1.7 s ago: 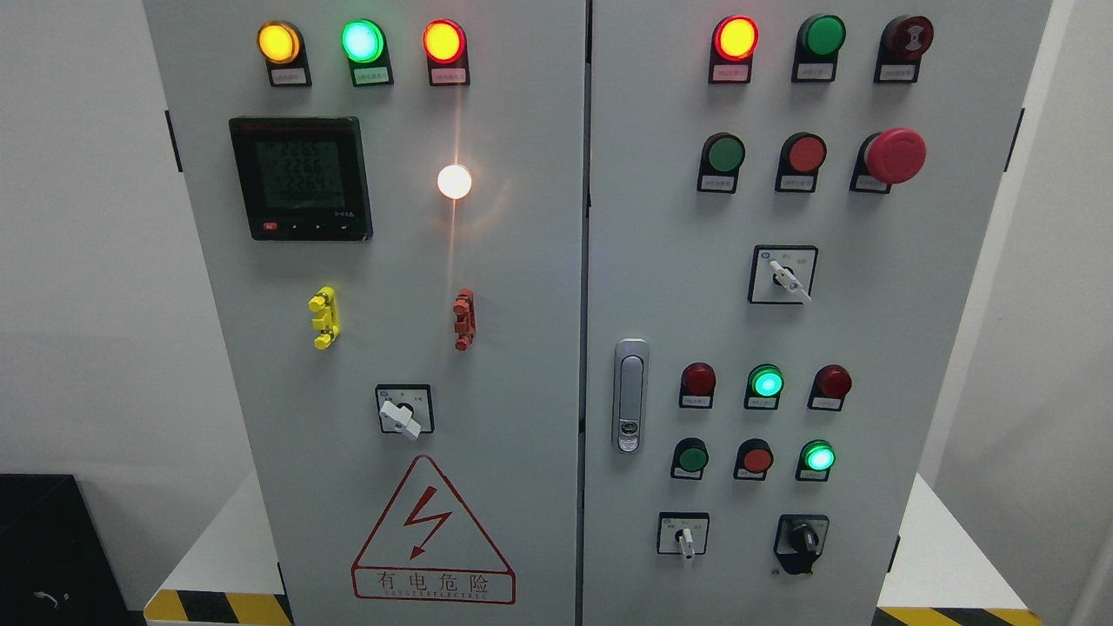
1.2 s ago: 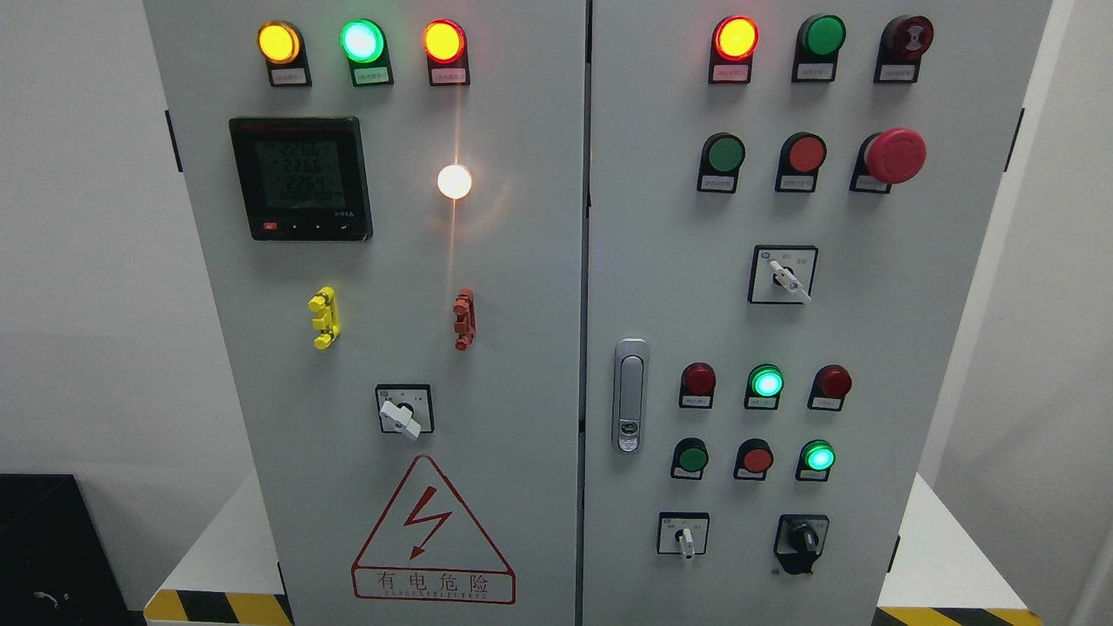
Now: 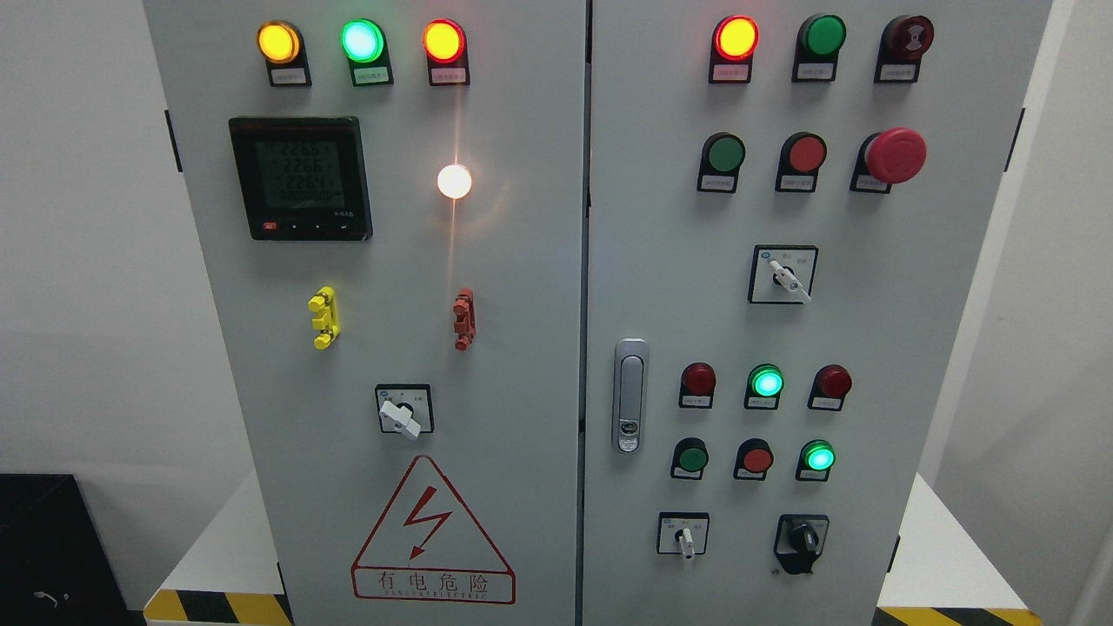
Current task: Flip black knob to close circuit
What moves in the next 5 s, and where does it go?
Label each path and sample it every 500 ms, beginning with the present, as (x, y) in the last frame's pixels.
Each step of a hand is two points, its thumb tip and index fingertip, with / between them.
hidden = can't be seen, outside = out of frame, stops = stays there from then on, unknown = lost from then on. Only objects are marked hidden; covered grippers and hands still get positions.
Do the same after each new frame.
right robot hand: outside outside outside outside outside outside (772, 591)/(849, 581) (770, 573)/(847, 562) (774, 557)/(847, 548) (779, 556)/(852, 549) (783, 555)/(858, 548)

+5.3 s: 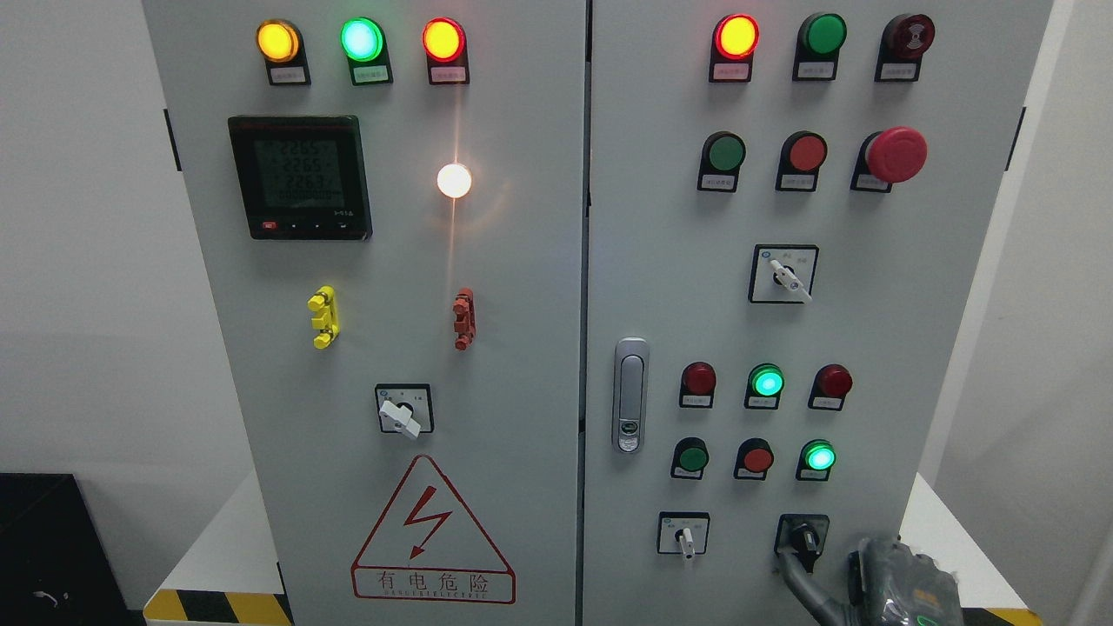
right robot hand: (784, 553)/(861, 546) (786, 550)/(868, 543) (790, 551)/(873, 544) (799, 557)/(879, 546) (806, 559)/(885, 543) (809, 559)/(887, 543) (804, 555)/(883, 544) (791, 561)/(869, 552) (776, 576)/(850, 566) (761, 590)/(831, 580) (750, 610)/(808, 600)

